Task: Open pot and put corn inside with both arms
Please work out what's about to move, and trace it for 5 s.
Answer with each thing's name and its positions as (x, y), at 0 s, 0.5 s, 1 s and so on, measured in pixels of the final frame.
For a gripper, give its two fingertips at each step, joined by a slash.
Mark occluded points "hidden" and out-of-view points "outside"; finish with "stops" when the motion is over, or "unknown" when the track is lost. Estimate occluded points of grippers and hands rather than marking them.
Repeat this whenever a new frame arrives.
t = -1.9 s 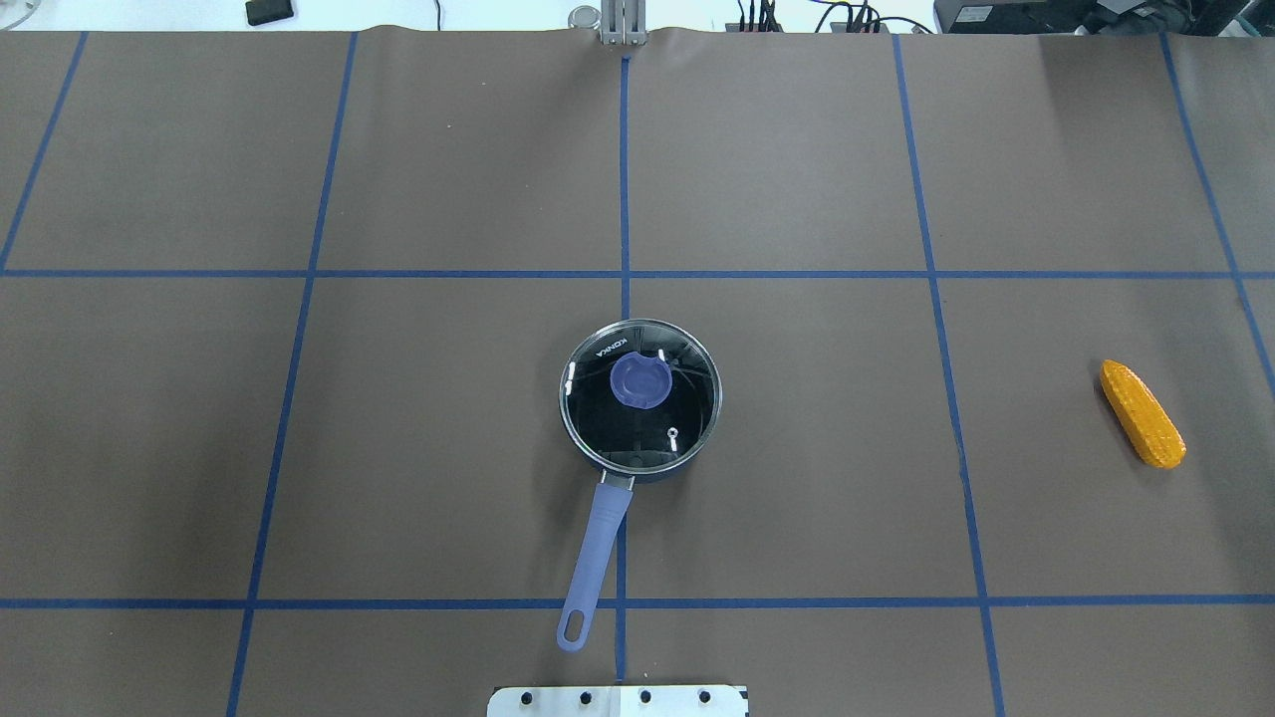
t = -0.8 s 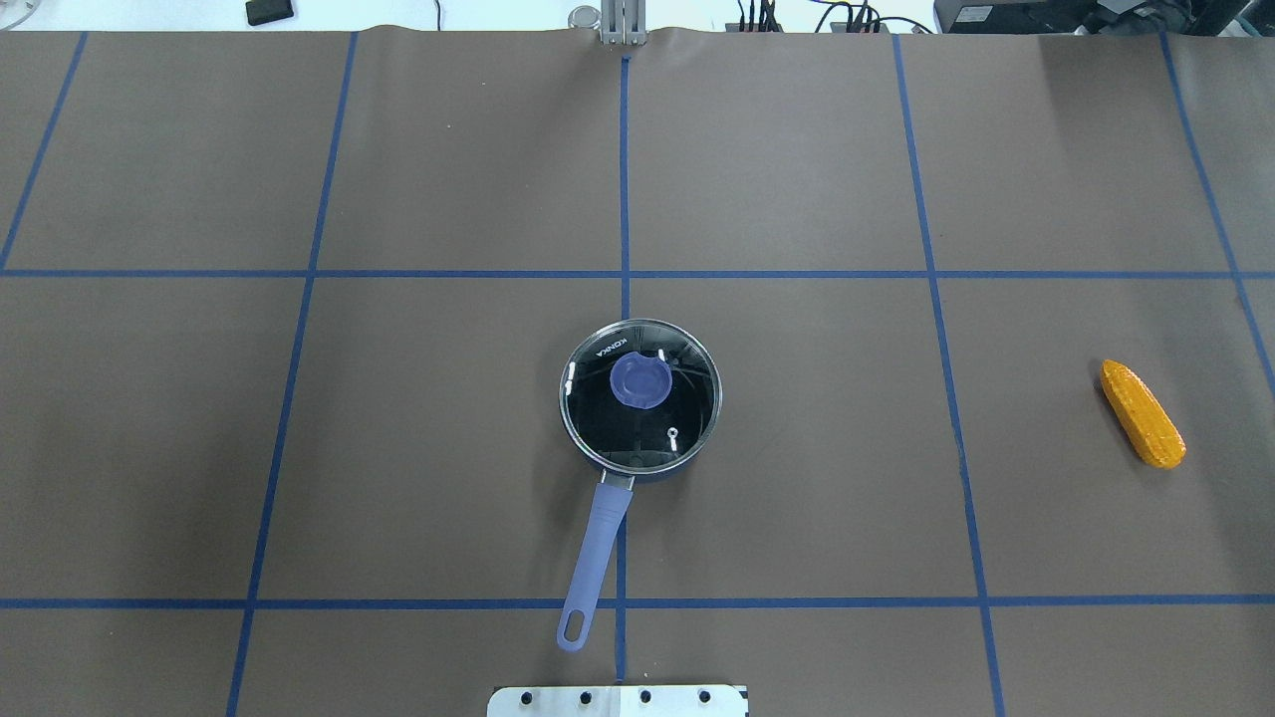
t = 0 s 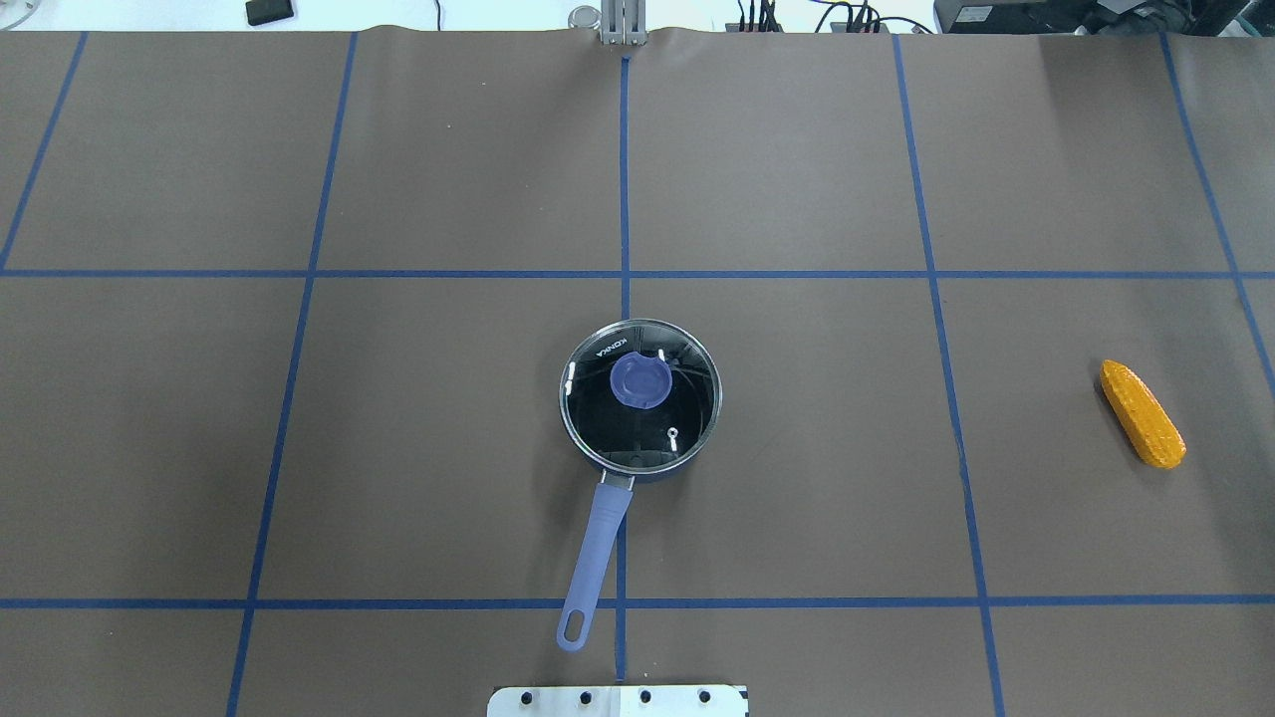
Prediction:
robot's left gripper: outside outside (18, 149)/(89, 165) (296, 228)/(380, 226) (496, 311)/(585, 306) (592, 343)/(679, 344) (601, 382)/(686, 386) (606, 396)/(689, 402) (608, 395)/(689, 400) (611, 389)/(688, 394) (613, 383)/(682, 389)

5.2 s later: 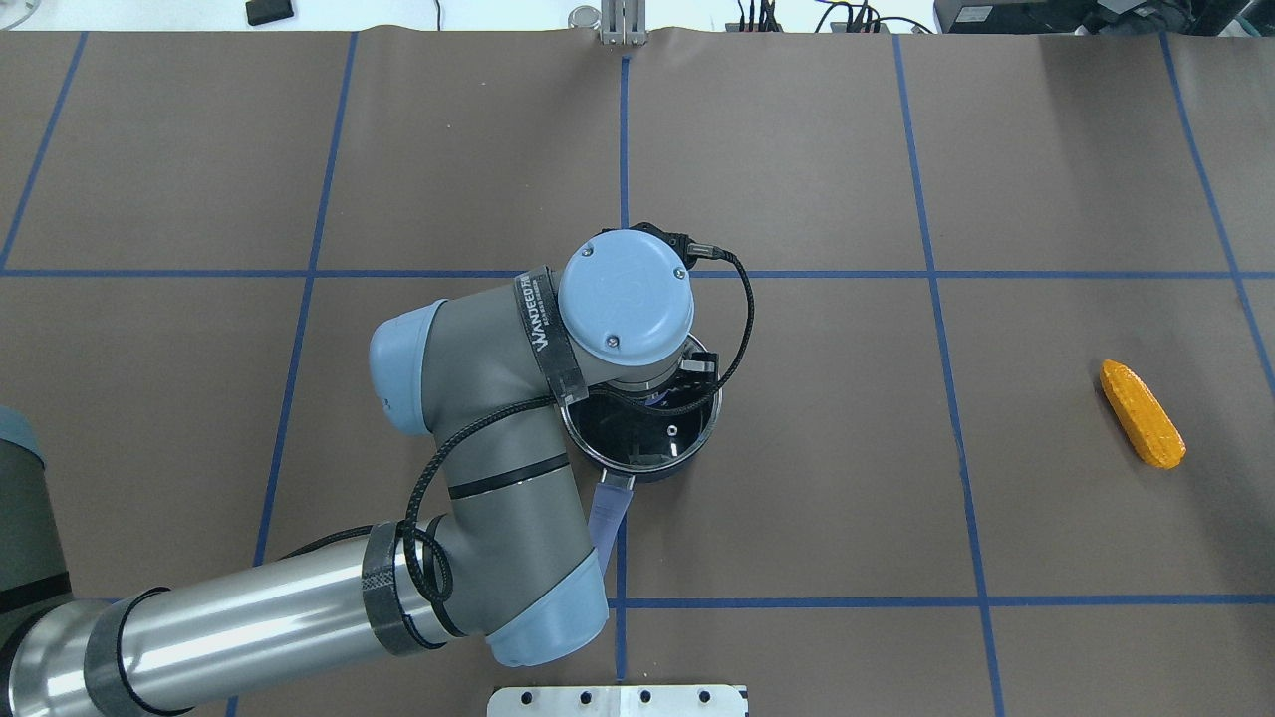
glass lid with blue knob: (640, 394) (630, 370) (471, 346) (269, 311) (148, 328) (112, 377) (109, 388) (117, 387) stops
robot's left gripper: (619, 381)/(677, 386) (606, 356)/(669, 361) (439, 326)/(502, 344) (236, 282)/(294, 310) (114, 299)/(164, 331) (88, 357)/(126, 385) (84, 372)/(122, 396) (88, 364)/(132, 393) (77, 325)/(129, 357) (9, 269)/(63, 302) outside/(38, 284)
robot's right gripper: outside outside (1273, 207)/outside (1128, 257)/(1205, 262) (1105, 366)/(1184, 362) (1144, 410)/(1221, 399) (1126, 410)/(1198, 393) (1119, 407)/(1191, 390) (1096, 395)/(1166, 378) (1102, 397)/(1170, 376) (1118, 403)/(1186, 383)

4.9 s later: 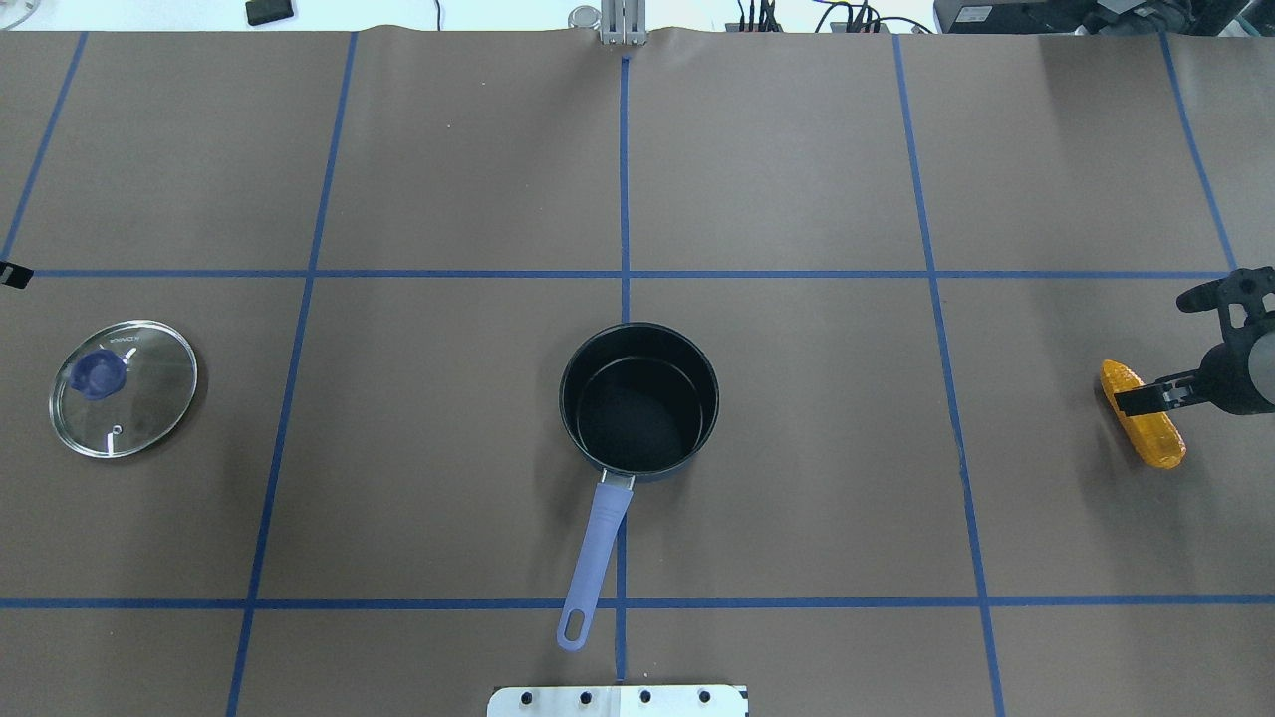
yellow corn cob: (1142, 412) (1147, 412) (1147, 412) (1141, 405) (1108, 364) (1019, 291) (874, 323) (729, 355) (651, 384) (635, 405) (632, 408)
robot's left gripper: outside/(39, 285) outside/(37, 282) outside/(38, 281) outside/(38, 280) outside/(14, 271) outside outside outside outside outside outside
robot's right gripper: (1117, 403)/(1185, 382) (1119, 397)/(1160, 385) (1110, 397)/(1156, 383) (1114, 399)/(1149, 388) (1081, 358)/(1111, 349) (996, 254)/(1029, 249) (830, 230)/(868, 230) (680, 311)/(717, 312) (628, 367)/(665, 368) (613, 329)/(696, 335) (785, 153)/(871, 153)

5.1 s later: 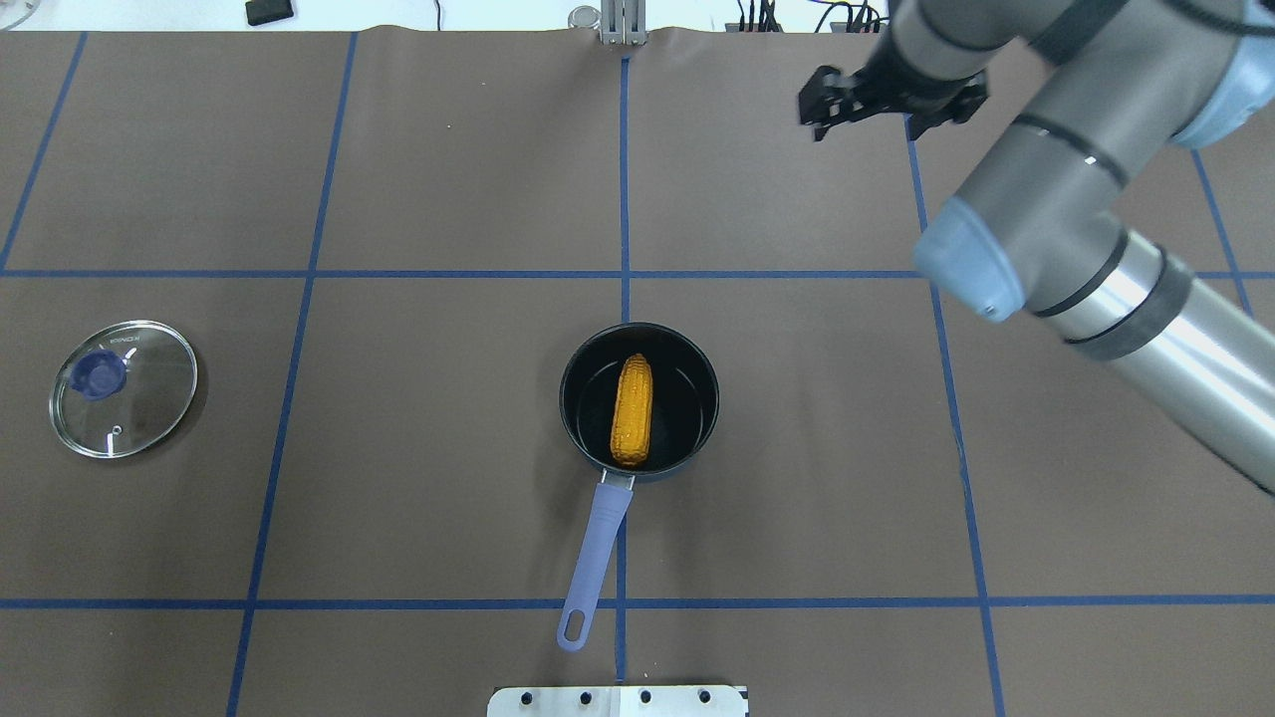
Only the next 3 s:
robot's right gripper: (824, 135)/(910, 133) (1108, 114)/(1193, 95) outside outside outside stops

